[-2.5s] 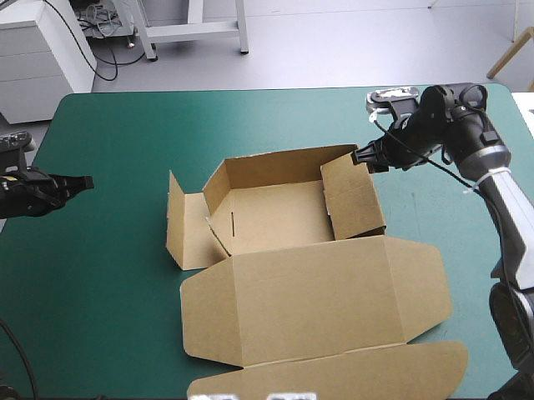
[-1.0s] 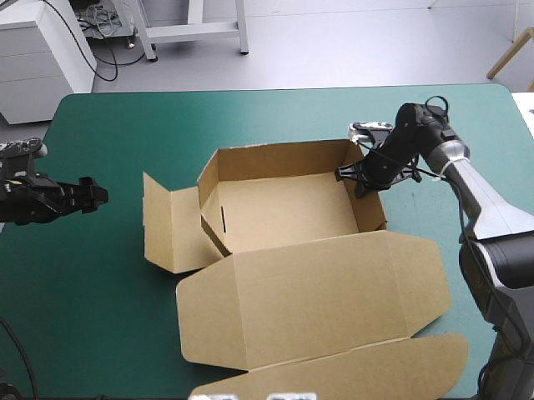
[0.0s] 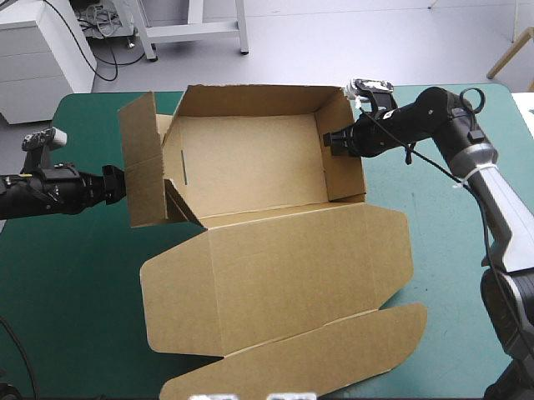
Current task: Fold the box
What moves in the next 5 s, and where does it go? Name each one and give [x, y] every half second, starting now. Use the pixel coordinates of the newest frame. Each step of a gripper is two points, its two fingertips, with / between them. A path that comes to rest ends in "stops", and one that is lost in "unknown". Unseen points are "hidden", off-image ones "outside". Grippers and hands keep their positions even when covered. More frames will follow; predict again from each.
brown cardboard box: [267, 239] [249, 249] [232, 258] [233, 263] [225, 269] [219, 273] [217, 275] [237, 272] [279, 270] [281, 271] [277, 272]
left gripper: [143, 188]/[139, 179] [152, 185]/[149, 177] [160, 182]/[159, 175] [171, 198]/[169, 192] [171, 206]/[169, 199] [156, 219]/[152, 213] [138, 222]/[126, 221] [162, 205]/[151, 203] [212, 194]/[202, 192] [217, 196]/[206, 194] [215, 199]/[205, 197]
right gripper: [332, 152]/[345, 150] [309, 162]/[321, 160] [286, 172]/[299, 169] [280, 177]/[293, 176] [274, 185]/[286, 183] [267, 192]/[280, 190] [266, 193]/[279, 191] [299, 188]/[312, 186] [347, 189]/[359, 187] [348, 193]/[359, 191] [344, 195]/[355, 192]

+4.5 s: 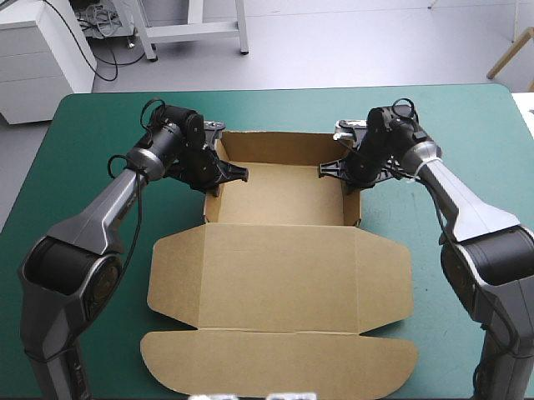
brown cardboard box: [280, 271] [276, 272] [274, 272] [274, 273] [274, 273] [274, 273] [274, 273] [284, 270] [301, 266] [410, 226] [470, 237]
left gripper: [217, 196]/[206, 194] [215, 199]/[204, 197] [225, 203]/[203, 198] [235, 197]/[201, 188] [226, 148]/[199, 154] [161, 100]/[145, 120] [98, 174]/[86, 193] [88, 265]/[77, 279] [98, 326]/[87, 333] [102, 348]/[90, 352] [100, 348]/[88, 352]
right gripper: [348, 193]/[359, 191] [344, 195]/[355, 192] [336, 193]/[359, 190] [337, 182]/[365, 179] [345, 163]/[375, 161] [349, 158]/[380, 156] [343, 180]/[371, 178] [346, 189]/[369, 187] [359, 184]/[372, 181] [489, 157]/[500, 157] outside

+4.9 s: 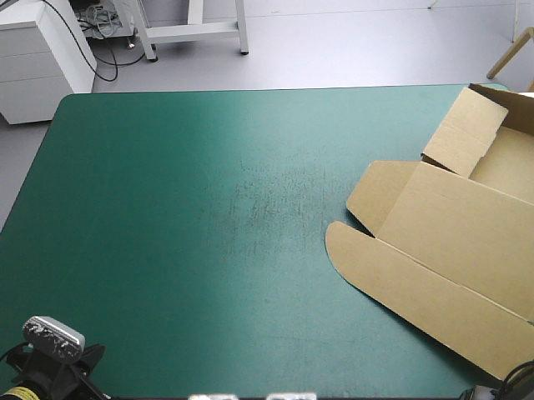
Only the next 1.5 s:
left gripper: [102, 348]/[90, 352] [85, 345]/[74, 348] stops

